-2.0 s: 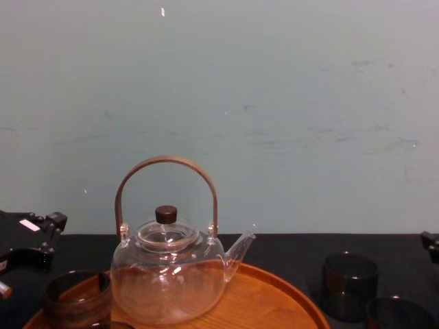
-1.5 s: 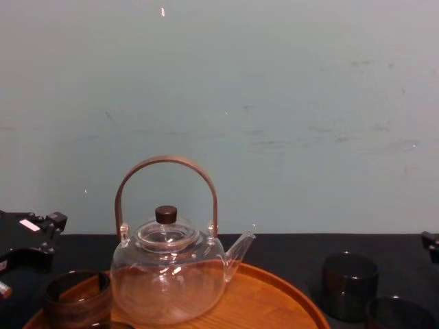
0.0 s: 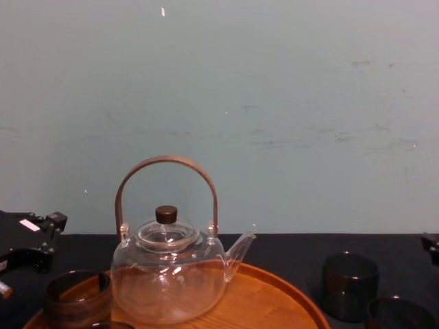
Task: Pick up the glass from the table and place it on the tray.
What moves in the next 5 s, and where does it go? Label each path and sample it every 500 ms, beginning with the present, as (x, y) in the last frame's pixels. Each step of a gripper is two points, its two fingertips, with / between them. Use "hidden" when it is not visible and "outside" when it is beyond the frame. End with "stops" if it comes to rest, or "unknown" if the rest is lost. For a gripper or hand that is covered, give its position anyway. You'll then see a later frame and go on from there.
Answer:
dark tinted glass: (401, 319) (401, 319) (401, 319) (401, 319) (401, 319) (401, 319) (401, 319) (402, 319) (402, 319) (381, 313) (322, 310)
right gripper: (423, 242)/(428, 237) (431, 254)/(438, 249) (410, 307)/(438, 291) (400, 314)/(434, 297) (389, 322)/(429, 304) (379, 328)/(425, 310) (370, 328)/(416, 311) (372, 328)/(413, 311) (372, 328)/(412, 311) (347, 325)/(392, 300) (288, 323)/(335, 291)

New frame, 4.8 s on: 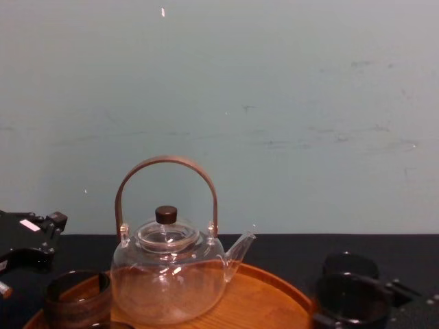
dark tinted glass: (352, 309) (276, 312) (217, 318) (192, 325) hidden hidden hidden hidden hidden hidden hidden
right gripper: (315, 320)/(365, 291) (248, 326)/(290, 292) (193, 328)/(232, 300) (171, 328)/(208, 320) outside outside outside (216, 328)/(263, 293) (342, 320)/(391, 284) (365, 328)/(414, 298) (377, 290)/(425, 270)

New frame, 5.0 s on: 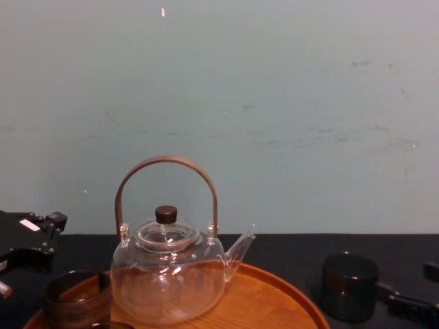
dark tinted glass: (350, 286) (350, 286) (350, 286) (350, 286) (350, 286) (350, 286) (350, 286) (350, 286) (350, 286) (328, 279) (305, 271)
right gripper: (377, 290)/(425, 270) (350, 282)/(398, 263) (329, 273)/(375, 253) (328, 275)/(371, 255) (327, 276)/(368, 257) (327, 277)/(367, 258) (327, 277)/(366, 258) (327, 277)/(366, 258) (327, 277)/(366, 258) (304, 271)/(344, 249) (282, 264)/(322, 239)

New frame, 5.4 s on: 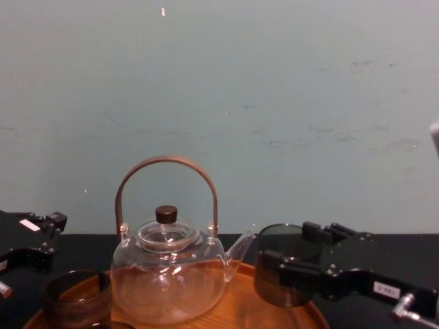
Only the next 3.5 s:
dark tinted glass: (287, 265) (272, 284) (268, 297) (264, 306) stops
right gripper: (263, 259)/(305, 231) (250, 279)/(288, 249) (246, 295)/(283, 263) (246, 295)/(286, 259) (250, 281)/(292, 249) (322, 264)/(365, 239) (393, 247)/(438, 230) (404, 252)/(438, 234)

